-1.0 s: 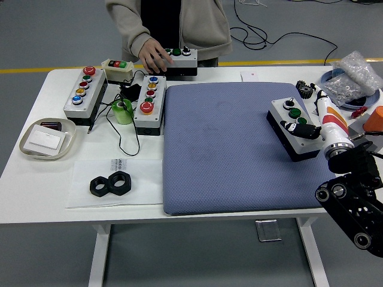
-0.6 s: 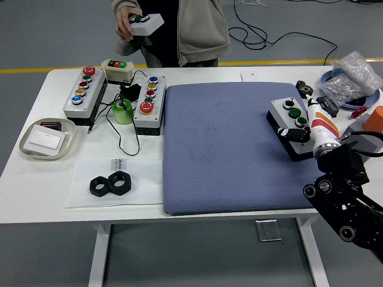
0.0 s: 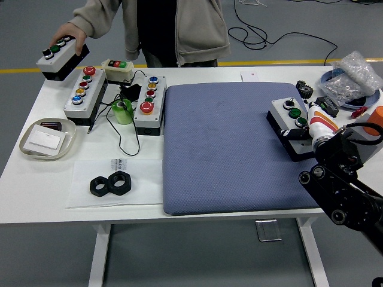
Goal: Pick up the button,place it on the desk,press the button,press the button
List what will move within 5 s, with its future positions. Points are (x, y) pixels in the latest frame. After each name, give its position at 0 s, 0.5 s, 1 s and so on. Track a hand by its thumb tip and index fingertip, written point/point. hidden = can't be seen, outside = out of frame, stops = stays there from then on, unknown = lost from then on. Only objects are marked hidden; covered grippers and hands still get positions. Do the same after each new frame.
grey four-button control box: (295, 129) (296, 130) (289, 131) (261, 140) (240, 149) (237, 160) stops
grey four-button control box: (63, 58) (67, 77) (68, 76) (68, 76) (73, 70) (100, 38) (168, 59) (174, 70) stops
right robot hand: (281, 133)/(307, 104) (283, 135)/(303, 108) (279, 138)/(295, 110) (256, 150)/(258, 118) (241, 162)/(230, 129) (240, 173)/(226, 140) (242, 173)/(226, 136) (245, 172)/(226, 127) (270, 140)/(264, 91) (275, 156)/(264, 134) (273, 159)/(259, 143)
human hand on the left: (78, 54)/(50, 47) (86, 67)/(57, 65) (57, 37)/(35, 14) (65, 51)/(39, 39) (89, 60)/(58, 62) (111, 26)/(84, 43) (171, 59)/(165, 71) (178, 71)/(171, 81) (157, 40)/(160, 47) (153, 46)/(159, 55) (156, 49)/(165, 58)

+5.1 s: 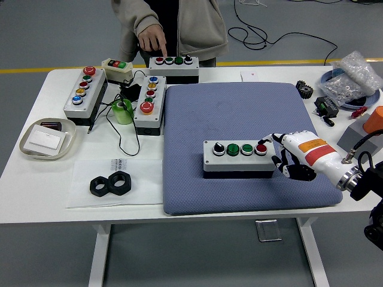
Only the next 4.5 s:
grey four-button control box: (174, 70) (174, 70) (174, 69) (128, 66) (60, 68) (59, 80) stops
right robot hand: (272, 158)/(259, 142) (273, 164)/(261, 147) (270, 160)/(258, 144) (264, 155)/(250, 140) (261, 164)/(248, 149) (264, 155)/(253, 129) (282, 118)/(287, 75) (314, 94)/(336, 53) (344, 101)/(361, 73) (348, 104)/(364, 78)
human hand on the left: (157, 48)/(166, 58) (160, 49)/(168, 55) (167, 55)/(166, 58) (139, 62)/(119, 65) (75, 66)/(46, 59) (62, 50)/(37, 50) (42, 8)/(23, 20) outside (78, 75)/(45, 70) (70, 65)/(42, 63)

